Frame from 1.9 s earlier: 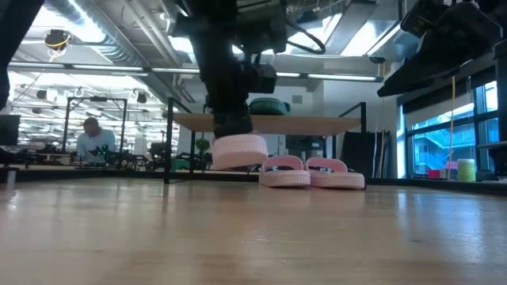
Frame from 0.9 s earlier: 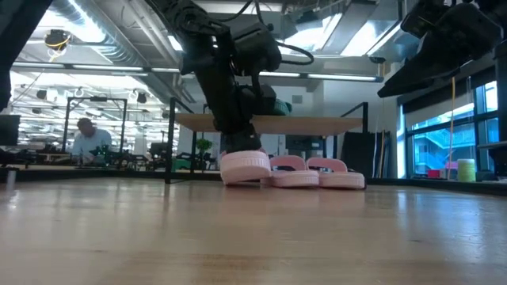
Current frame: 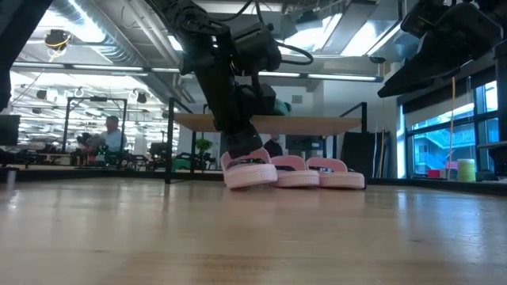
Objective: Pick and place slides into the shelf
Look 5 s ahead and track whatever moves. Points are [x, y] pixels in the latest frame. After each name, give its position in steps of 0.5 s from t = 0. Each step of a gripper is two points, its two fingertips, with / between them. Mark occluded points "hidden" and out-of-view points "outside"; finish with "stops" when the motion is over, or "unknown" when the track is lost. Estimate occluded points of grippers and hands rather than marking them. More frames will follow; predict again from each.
robot's left gripper: [246, 151]/[247, 155] [241, 153]/[243, 157] [248, 154]/[250, 158] [260, 150]/[262, 156] [284, 149]/[287, 151] [282, 172]/[286, 176] [270, 178]/[274, 182] [256, 182]/[259, 188] [252, 180]/[255, 186] [250, 180]/[254, 186] [238, 187]/[237, 188]

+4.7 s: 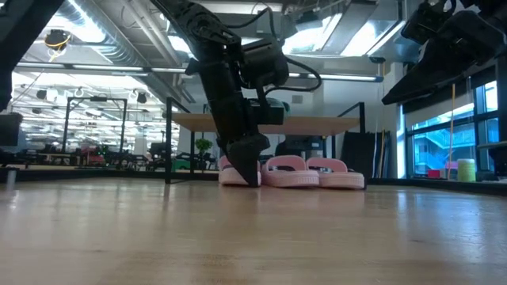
pink slide sandal: hidden hidden hidden hidden hidden hidden hidden [28, 78] [99, 80] [153, 109] [165, 154]
robot's left gripper: [251, 182]/[255, 188] [216, 159]/[208, 157] [128, 22]/[103, 5] outside outside outside outside outside [173, 66]/[173, 66] [195, 118]/[195, 118] [196, 142]/[196, 142]
robot's right gripper: [390, 94]/[382, 101] [390, 94]/[383, 102] [390, 93]/[383, 101] [385, 85]/[378, 94] [381, 79]/[375, 89] [381, 79]/[375, 89] [382, 80]/[375, 89] [383, 81]/[375, 90] [383, 82]/[375, 90] [385, 85]/[377, 92] [385, 101]/[376, 105]

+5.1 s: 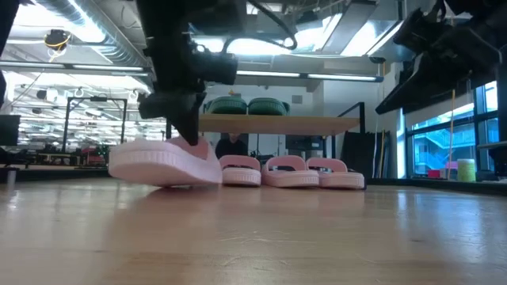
pink slide sandal: [167, 163] [175, 163] [183, 163] [190, 164] [192, 170] [191, 172] [190, 172] [190, 172] [188, 172] [190, 171] [196, 170]
robot's left gripper: [195, 145]/[195, 145] [197, 145]/[197, 145] [198, 147]/[198, 148] [198, 148]/[198, 150] [198, 150]/[198, 155] [175, 145]/[172, 145] [208, 123]/[204, 118] [206, 179]/[202, 179] [178, 187]/[174, 192] [184, 192]/[180, 196] [193, 188]/[192, 193]
robot's right gripper: [384, 106]/[376, 110] [382, 110]/[374, 114] [382, 110]/[374, 114] [382, 111]/[374, 114] [382, 110]/[374, 114] [383, 111]/[375, 115] [382, 110]/[375, 114] [381, 109]/[374, 113] [379, 106]/[373, 112] [375, 99]/[369, 107] [375, 100]/[369, 107]

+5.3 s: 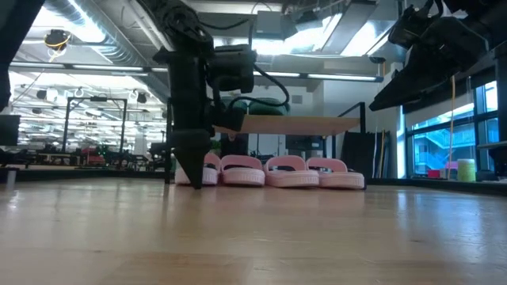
robot's left gripper: [198, 187]/[197, 191] [201, 187]/[200, 190] [215, 124]/[210, 116] [192, 39]/[190, 32] [151, 48]/[146, 41] [141, 63]/[136, 56] [139, 73]/[134, 66] [139, 77]/[134, 72] stops
robot's right gripper: [375, 100]/[369, 107] [375, 100]/[369, 107] [367, 54]/[360, 65] [393, 30]/[386, 39] [414, 37]/[407, 47] [415, 44]/[408, 54] [406, 56]/[399, 65] [401, 62]/[395, 70] [401, 68]/[394, 75] stops

